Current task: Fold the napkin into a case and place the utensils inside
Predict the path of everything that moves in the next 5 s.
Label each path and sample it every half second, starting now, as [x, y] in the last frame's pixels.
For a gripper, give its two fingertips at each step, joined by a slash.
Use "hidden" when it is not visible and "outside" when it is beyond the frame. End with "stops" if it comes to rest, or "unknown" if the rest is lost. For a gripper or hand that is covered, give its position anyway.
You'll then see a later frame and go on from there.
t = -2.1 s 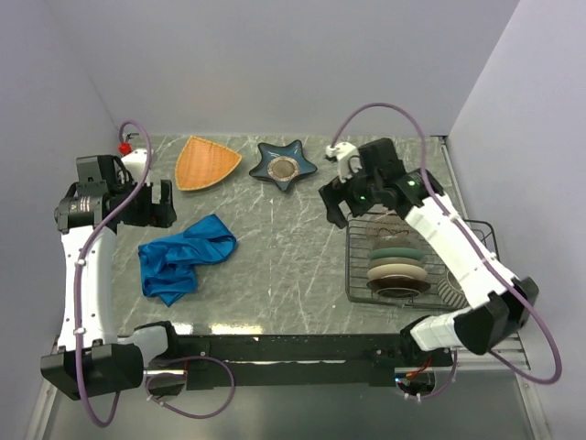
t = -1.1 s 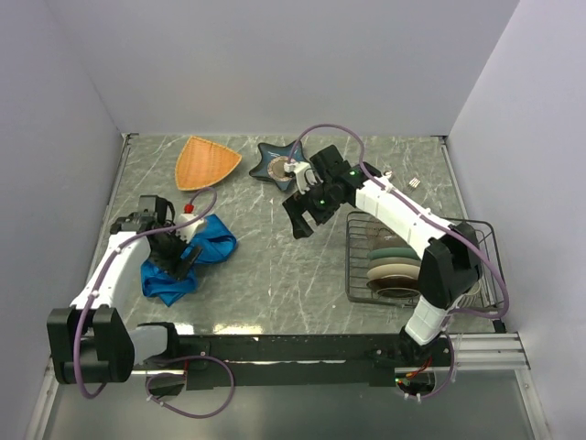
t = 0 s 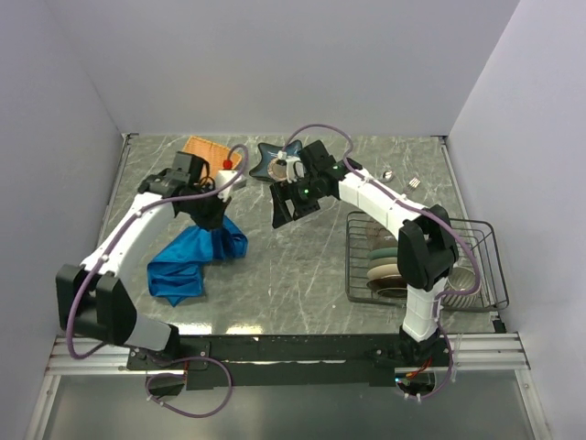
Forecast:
blue cloth napkin: [194, 257] [199, 257] [199, 257] [199, 257] [199, 257] [199, 257] [199, 257] [199, 257] [199, 257] [200, 257] [206, 258]
robot's left gripper: [222, 227]/[222, 227] [211, 225]/[223, 234] [205, 253]/[217, 274] [207, 255]/[218, 276] [206, 258]/[208, 261] [206, 241]/[216, 253] [204, 250]/[219, 263] [203, 248]/[217, 258] [205, 249]/[218, 260] [207, 250]/[207, 250] [217, 238]/[217, 238]
robot's right gripper: [274, 226]/[293, 219] [280, 249]/[289, 248] [265, 256]/[272, 256] [266, 247]/[274, 247] [273, 241]/[281, 241] [280, 229]/[288, 229] [282, 227]/[291, 228] [285, 225]/[293, 225] [286, 225]/[295, 225] [288, 225]/[298, 226] [284, 216]/[293, 216]

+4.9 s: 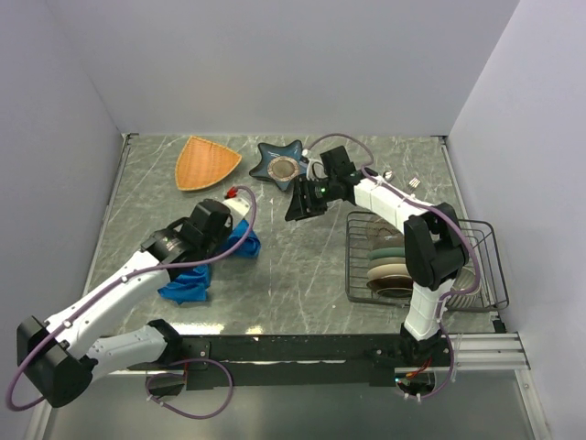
blue cloth napkin: [205, 258] [213, 260] [221, 262] [222, 261] [222, 257] [224, 243] [204, 226] [202, 249] [197, 238] [189, 232] [185, 229]
robot's left gripper: [211, 233]/[211, 233] [237, 232]/[237, 232] [236, 224]/[236, 224] [229, 223]/[229, 223] [223, 213]/[223, 213] [199, 180]/[199, 180] [176, 175]/[176, 175] [182, 207]/[182, 207] [163, 168]/[163, 168] [137, 158]/[137, 158] [139, 159]/[139, 159]
robot's right gripper: [286, 218]/[295, 218] [267, 230]/[278, 231] [248, 226]/[260, 230] [252, 232]/[252, 232] [258, 230]/[258, 230] [279, 256]/[286, 250] [282, 214]/[299, 202] [259, 222]/[274, 208] [260, 235]/[271, 216] [239, 251]/[246, 227] [216, 245]/[225, 220]

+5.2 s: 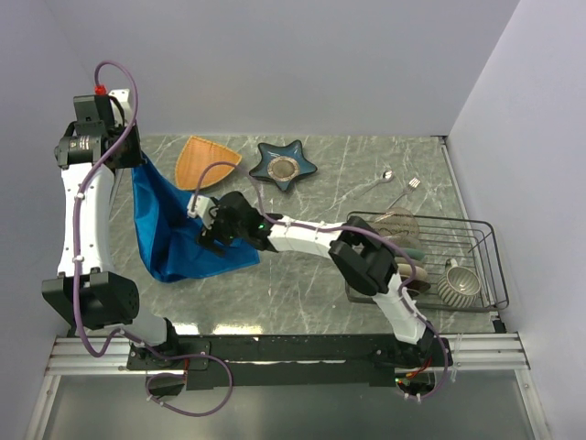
blue cloth napkin: [185, 229] [183, 228] [184, 223] [200, 186] [194, 201] [201, 240] [221, 249] [225, 244] [225, 256] [223, 269] [222, 271]
robot's left gripper: [139, 159]/[139, 159] [134, 159]/[134, 159] [125, 159]/[125, 159] [102, 129]/[102, 129] [60, 156]/[60, 156] [79, 139]/[79, 139] [147, 169]/[147, 169] [164, 168]/[164, 168] [155, 213]/[155, 213] [153, 261]/[154, 262] [148, 269]/[148, 269]
robot's right gripper: [204, 246]/[213, 222] [216, 239]/[222, 227] [245, 217]/[245, 217] [269, 151]/[269, 151] [291, 181]/[291, 181] [296, 174]/[296, 174] [297, 179]/[297, 179] [296, 175]/[296, 175] [292, 221]/[292, 221] [294, 278]/[294, 278] [289, 285]/[289, 285]

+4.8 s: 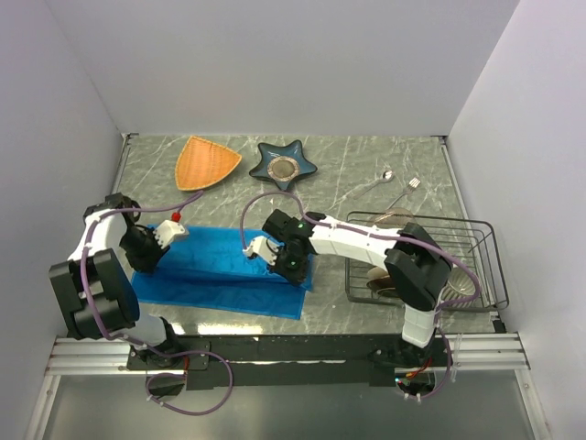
robot's left gripper: [152, 271]/[153, 272] [140, 261]/[140, 261] [136, 263]/[142, 275] [136, 258]/[145, 265] [119, 280]/[131, 281] [121, 285]/[128, 285] [123, 286]/[128, 286] [126, 287]/[128, 287] [128, 288]/[128, 288] [125, 290]/[125, 290] [122, 290]/[130, 290]
robot's right gripper: [294, 285]/[294, 285] [280, 287]/[280, 287] [286, 300]/[289, 282] [296, 276]/[302, 265] [295, 281]/[301, 273] stops

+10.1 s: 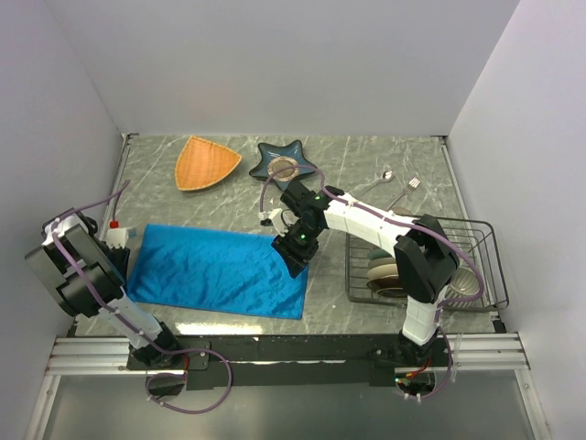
robot's left gripper: [120, 292]/[126, 292] [122, 244]/[133, 246] [208, 231]/[222, 229] [184, 182]/[207, 185] [219, 240]/[230, 224] [228, 232]/[236, 215] [223, 228]/[230, 211] [177, 221]/[185, 203] [169, 205]/[178, 190] [187, 222]/[195, 205] [186, 223]/[194, 205]
robot's right gripper: [293, 276]/[299, 268] [289, 252]/[294, 246] [249, 241]/[264, 236] [236, 182]/[250, 177] [227, 226]/[241, 237] [233, 230]/[248, 240] [237, 233]/[253, 244] [238, 232]/[254, 243] [237, 230]/[253, 241] [209, 212]/[222, 224] [218, 226]/[232, 240]

